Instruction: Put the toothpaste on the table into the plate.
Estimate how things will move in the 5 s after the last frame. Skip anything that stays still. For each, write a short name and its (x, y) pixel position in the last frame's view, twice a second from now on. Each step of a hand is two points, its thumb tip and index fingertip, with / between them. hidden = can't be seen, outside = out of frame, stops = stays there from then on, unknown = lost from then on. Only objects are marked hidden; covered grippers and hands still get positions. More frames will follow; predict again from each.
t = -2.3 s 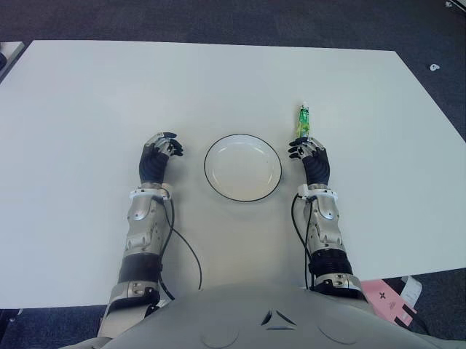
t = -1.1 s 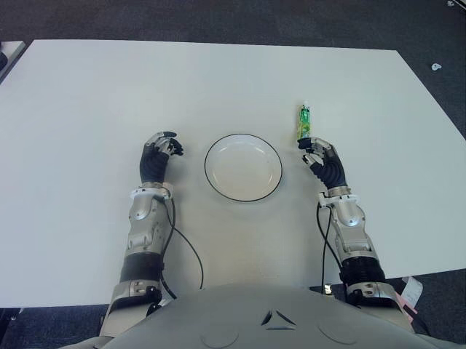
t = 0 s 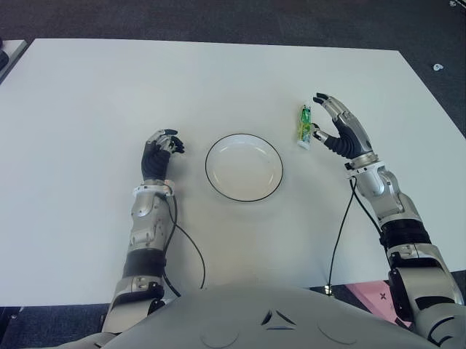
green toothpaste tube: (304, 125) (304, 125) (304, 125) (304, 125) (304, 125) (304, 125) (304, 125) (302, 122) (304, 119) (305, 116) (300, 113)
right robot hand: (313, 125)/(314, 99) (315, 114)/(312, 88) (312, 122)/(301, 99) (311, 130)/(293, 111) (310, 132)/(292, 116) (311, 135)/(291, 121) (318, 136)/(301, 122) (316, 137)/(304, 121) (312, 134)/(307, 117) (309, 129)/(309, 116) (305, 124)/(305, 113)

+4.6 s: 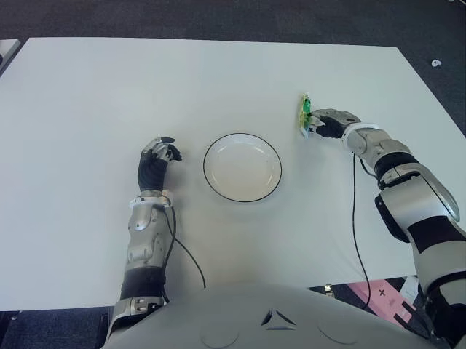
green toothpaste tube: (305, 116) (299, 113) (289, 114) (283, 115) (281, 116) (281, 116) (280, 116) (272, 117) stops
right robot hand: (309, 128)/(309, 116) (304, 123)/(304, 112) (293, 125)/(292, 114) (288, 128)/(285, 115) (285, 127)/(285, 114) (283, 125)/(285, 110) (280, 124)/(285, 107) (264, 121)/(263, 101) (273, 111)/(267, 89) (271, 124)/(260, 107) (273, 133)/(260, 119)

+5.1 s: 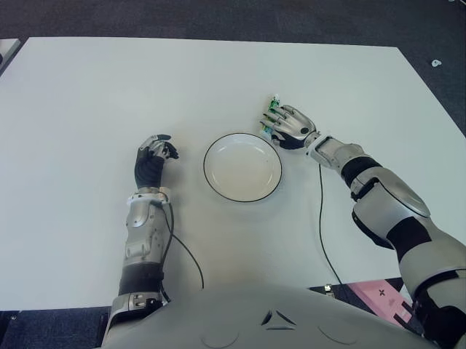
green toothpaste tube: (271, 117) (273, 119) (273, 121) (273, 121) (276, 122) (285, 125) (285, 125) (285, 126) (285, 127) (286, 127) (291, 127)
right robot hand: (274, 135)/(260, 121) (278, 141)/(261, 128) (281, 136)/(264, 125) (284, 133)/(265, 123) (287, 131)/(269, 122) (288, 130)/(275, 123) (286, 130)/(271, 124) (282, 131)/(264, 122) (281, 130)/(264, 121) (284, 133)/(267, 120) (292, 137)/(277, 119)

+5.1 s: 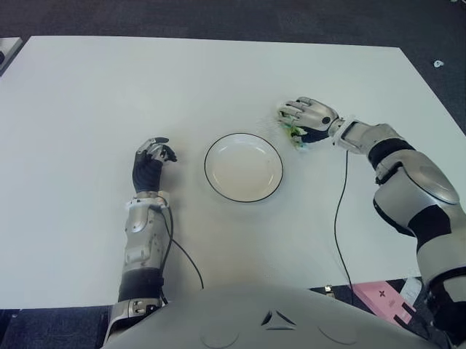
white plate with dark rim: (243, 167) (243, 167) (243, 167) (243, 167) (243, 167) (243, 167) (243, 167) (243, 167) (247, 157) (254, 143) (254, 136)
right robot hand: (293, 137)/(278, 119) (297, 111)/(287, 90) (296, 91)/(291, 65) (292, 89)/(294, 69) (285, 94)/(292, 81) (281, 100)/(291, 95) (281, 101)/(294, 99) (283, 103)/(298, 101) (290, 109)/(307, 105) (295, 115)/(312, 108) (293, 123)/(312, 113)

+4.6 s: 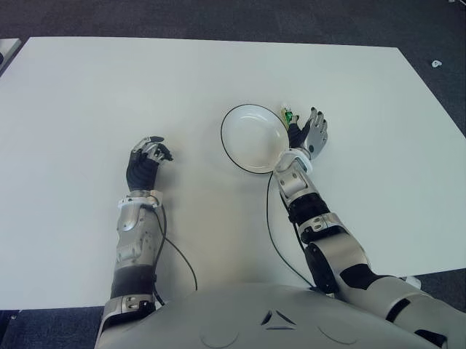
white plate with dark rim: (256, 139) (254, 135) (253, 135) (253, 135) (253, 135) (253, 135) (253, 135) (258, 130) (262, 127) stops
right robot hand: (296, 116)/(313, 108) (293, 125)/(311, 114) (290, 127)/(309, 115) (288, 127)/(307, 115) (287, 127)/(304, 116) (288, 129)/(303, 118) (288, 127)/(301, 116) (290, 125)/(303, 114) (291, 123)/(304, 113) stops

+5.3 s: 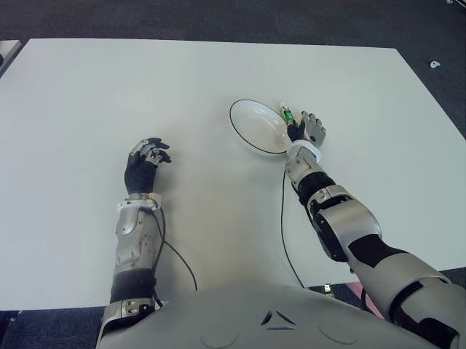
green toothpaste tube: (293, 128) (277, 126) (264, 126) stops
white plate with dark rim: (261, 127) (245, 131) (232, 135) (222, 141) (215, 147) stops
right robot hand: (291, 121)/(304, 112) (275, 122)/(288, 111) (261, 125)/(273, 112) (254, 127)/(266, 112) (248, 128)/(261, 112) (247, 130)/(258, 113) (248, 129)/(257, 111) (262, 125)/(266, 107) (268, 122)/(268, 104) stops

